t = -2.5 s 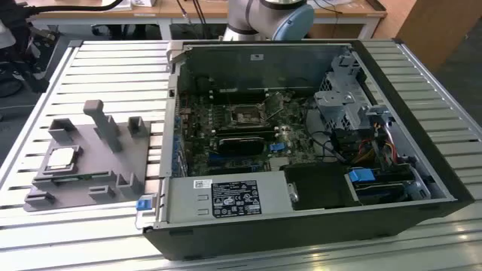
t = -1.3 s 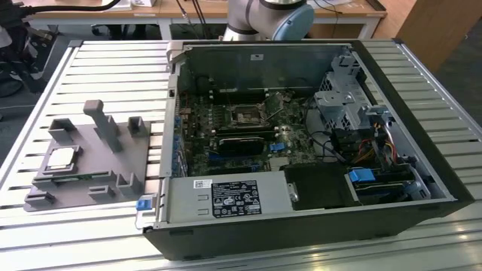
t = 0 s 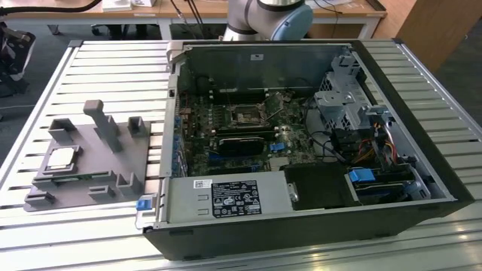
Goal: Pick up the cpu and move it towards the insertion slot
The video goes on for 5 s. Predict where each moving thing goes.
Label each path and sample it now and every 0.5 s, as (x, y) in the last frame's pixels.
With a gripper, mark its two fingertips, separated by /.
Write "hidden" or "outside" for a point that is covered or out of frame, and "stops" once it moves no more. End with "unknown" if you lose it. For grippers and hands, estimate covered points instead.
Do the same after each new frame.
gripper: (22, 89)/(21, 89) (16, 90)/(16, 90) (20, 91)/(9, 91) (26, 93)/(2, 94) (34, 96)/outside (37, 99)/outside (40, 103)/outside (44, 106)/(0, 108) (47, 110)/(4, 112) (49, 112)/(6, 114) (50, 114)/(8, 116)

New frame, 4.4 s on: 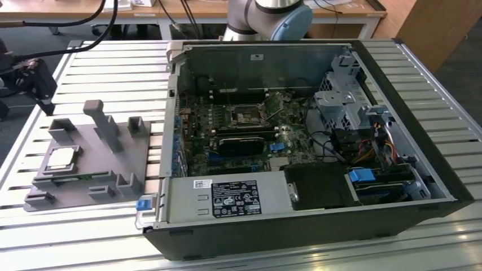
gripper: (48, 112)/(6, 114) (50, 114)/(7, 116) (50, 115)/(9, 118) (52, 118)/(11, 121) (53, 120)/(12, 123) (54, 121)/(13, 124) (55, 123)/(14, 126) (56, 124)/(16, 127) (57, 125)/(17, 128) stops

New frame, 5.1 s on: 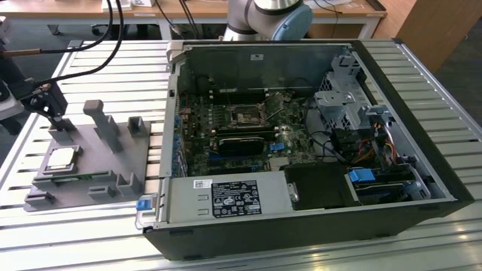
gripper: (59, 127)/(19, 131) (59, 129)/(20, 132) (60, 130)/(21, 134) (61, 132)/(22, 135) (62, 133)/(23, 136) (63, 134)/(24, 137) (64, 136)/(26, 139) (65, 137)/(26, 140) (65, 138)/(27, 141) stops

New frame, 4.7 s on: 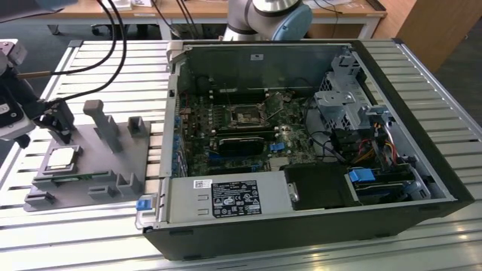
gripper: (66, 140)/(28, 143) (67, 142)/(29, 145) (68, 143)/(31, 146) (69, 145)/(32, 148) (70, 146)/(33, 149) (71, 148)/(34, 151) (71, 149)/(35, 152) (72, 151)/(37, 154) (74, 153)/(38, 156) (75, 154)/(40, 158) (76, 156)/(41, 160)

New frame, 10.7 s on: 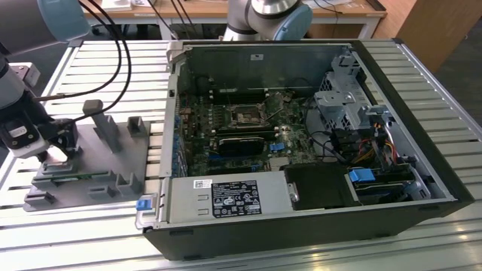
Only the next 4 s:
square silver CPU: (57, 154) (56, 153) (55, 152) (54, 151) (52, 150) (51, 149) (51, 148) stops
gripper: (69, 155)/(46, 157) (69, 154)/(45, 157) (68, 154)/(44, 156) (67, 152)/(43, 155) (66, 151)/(42, 154) (65, 150)/(40, 152) stops

